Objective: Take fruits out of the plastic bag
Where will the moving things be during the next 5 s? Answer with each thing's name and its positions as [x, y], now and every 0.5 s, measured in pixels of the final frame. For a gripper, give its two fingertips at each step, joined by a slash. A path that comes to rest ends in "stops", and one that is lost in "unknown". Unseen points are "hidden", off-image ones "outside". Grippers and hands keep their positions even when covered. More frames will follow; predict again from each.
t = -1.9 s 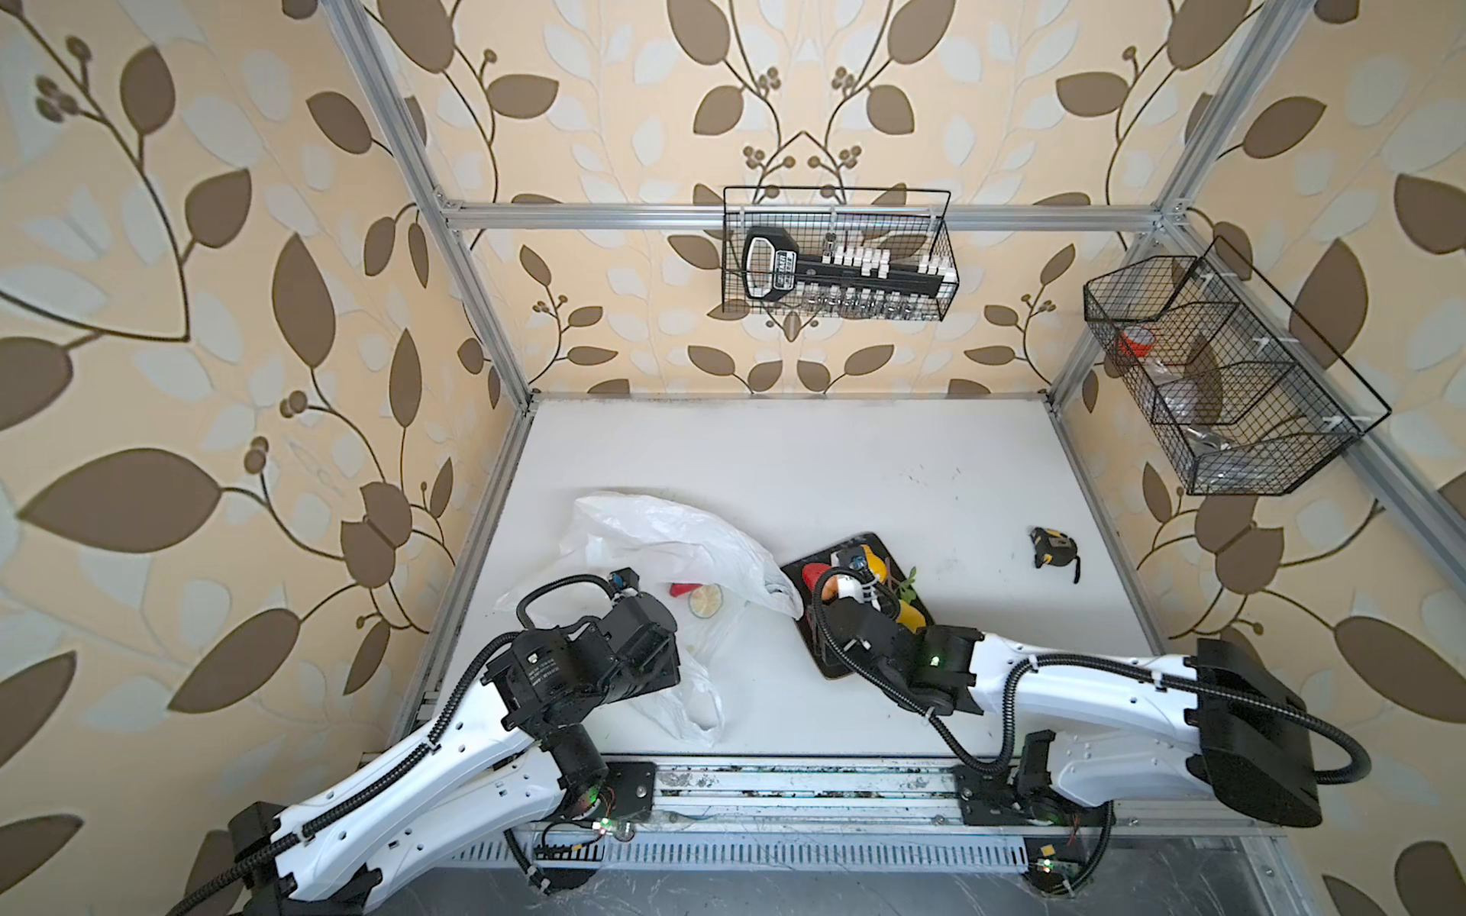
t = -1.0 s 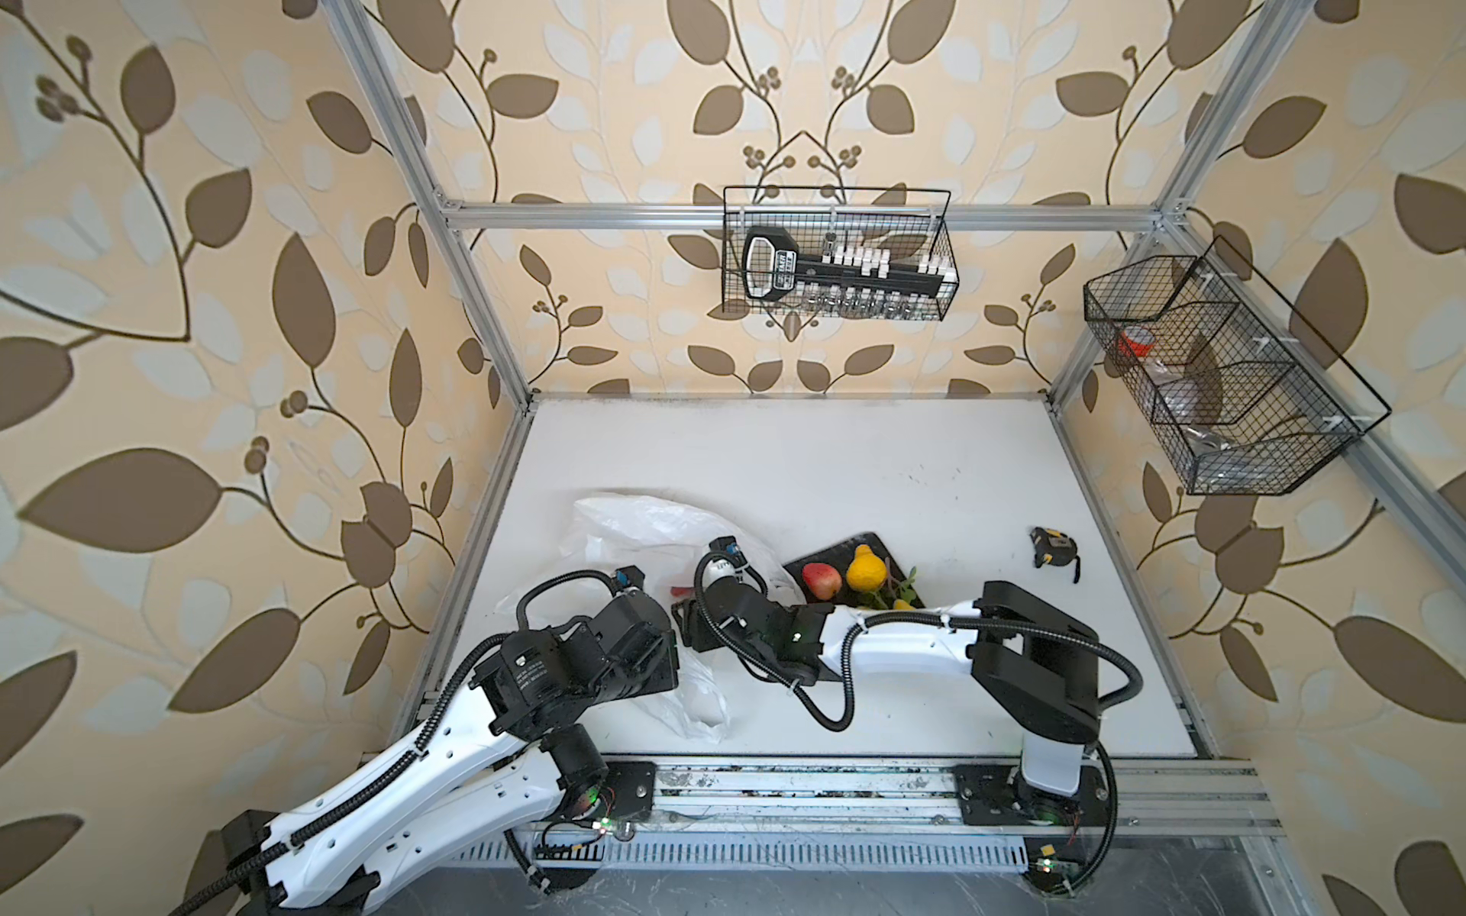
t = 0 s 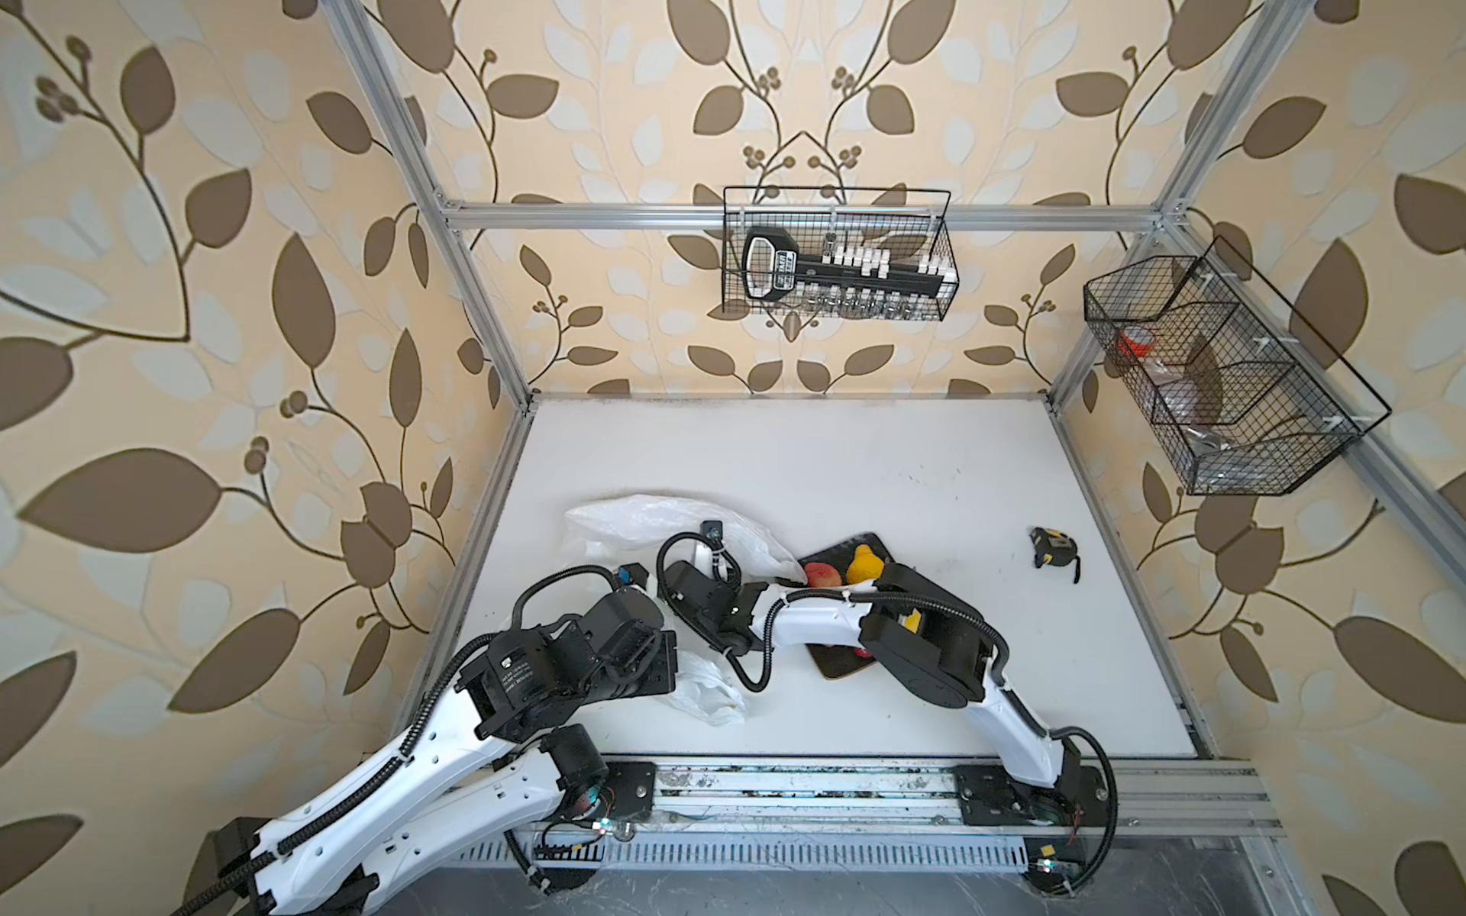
white plastic bag: [667, 602] [665, 601] [666, 600] [667, 600] [667, 600] [666, 600] [665, 600] [664, 600] [660, 600] [651, 599] [637, 593]
small red-orange peach: hidden [703, 586] [718, 624] hidden hidden hidden hidden [845, 595] [845, 595] [845, 595] hidden
robot's right gripper: [684, 571]/[710, 571] [692, 579]/[710, 577] [710, 645]/[726, 639] [772, 666]/[788, 659] [856, 602]/[874, 601] [851, 595]/[872, 594] [847, 587]/[883, 585] [745, 628]/[766, 617] [659, 605]/[686, 602] [625, 575]/[664, 578] [609, 556]/[648, 561]

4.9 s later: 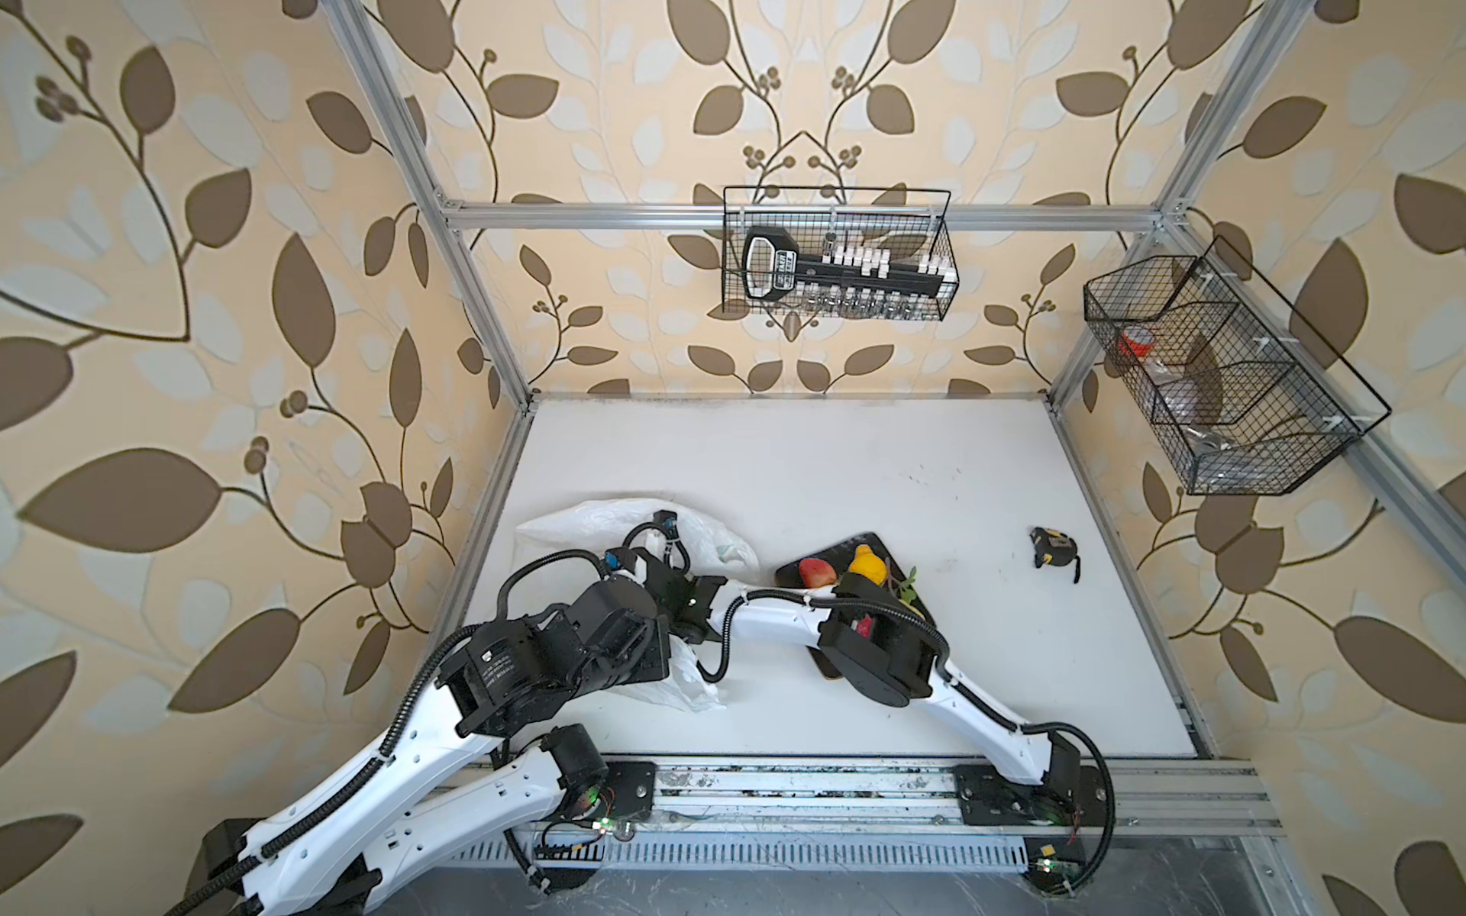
white plastic bag: [634, 593] [646, 593] [643, 593] [638, 597] [635, 595] [644, 590] [654, 572] stops
robot's left gripper: [665, 643]/[667, 642] [649, 653]/[651, 653] [642, 657]/[664, 653] [617, 592]/[688, 577] [536, 556]/[587, 509] [593, 542]/[595, 540] [632, 517]/[634, 516] [620, 545]/[621, 544] stops
robot's right gripper: [609, 558]/[650, 564] [674, 565]/[694, 566] [660, 559]/[689, 562] [663, 566]/[688, 571] [657, 565]/[681, 570] [662, 571]/[687, 577] [671, 558]/[702, 565] [679, 558]/[715, 566] [694, 548]/[736, 555] [683, 535]/[719, 541] [702, 559]/[724, 560]

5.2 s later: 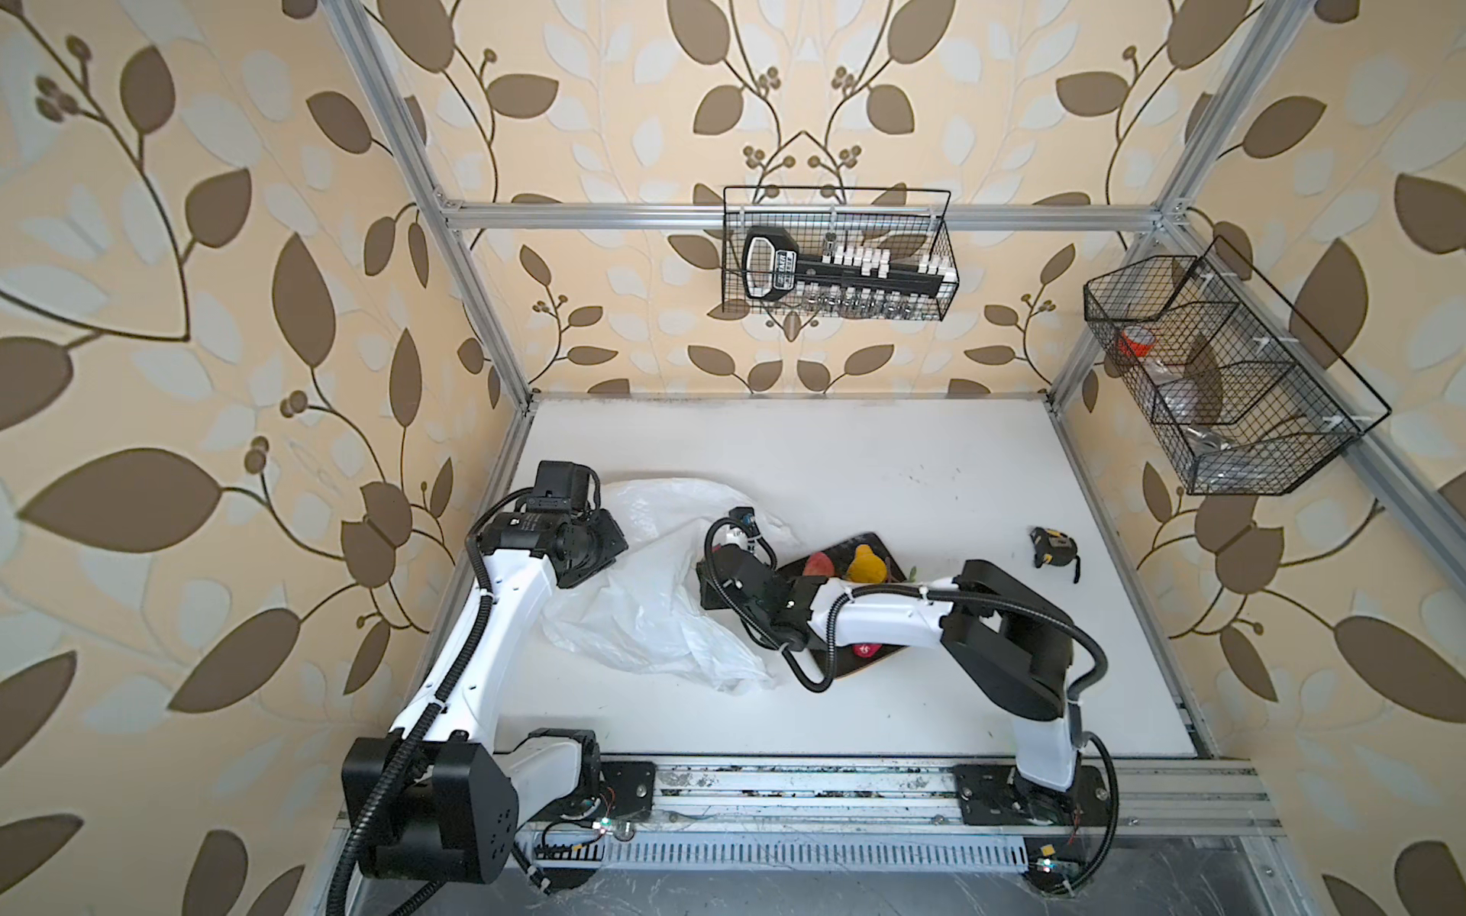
white plastic bag: [660, 579] [658, 573] [664, 570] [668, 560] [672, 552] [675, 551] [673, 551] [678, 548] [690, 543] [710, 535] [710, 534]
red strawberry with green leaves: hidden [780, 583] [893, 568] hidden hidden [891, 593] stops
robot's left gripper: [606, 552]/[607, 551] [604, 541]/[606, 540] [615, 542]/[616, 541] [627, 524]/[629, 523] [633, 523]/[657, 511] [625, 515]/[675, 492] [577, 492]/[634, 461] [541, 568]/[593, 527] [562, 539]/[618, 522] [586, 545]/[640, 538] [587, 539]/[641, 532]
robot's right gripper: [701, 567]/[723, 566] [748, 618]/[769, 614] [874, 574]/[896, 577] [861, 583]/[885, 586] [863, 572]/[903, 577] [897, 551]/[938, 562] [953, 526]/[993, 547] [997, 529]/[1043, 554] [969, 525]/[1022, 535] stops

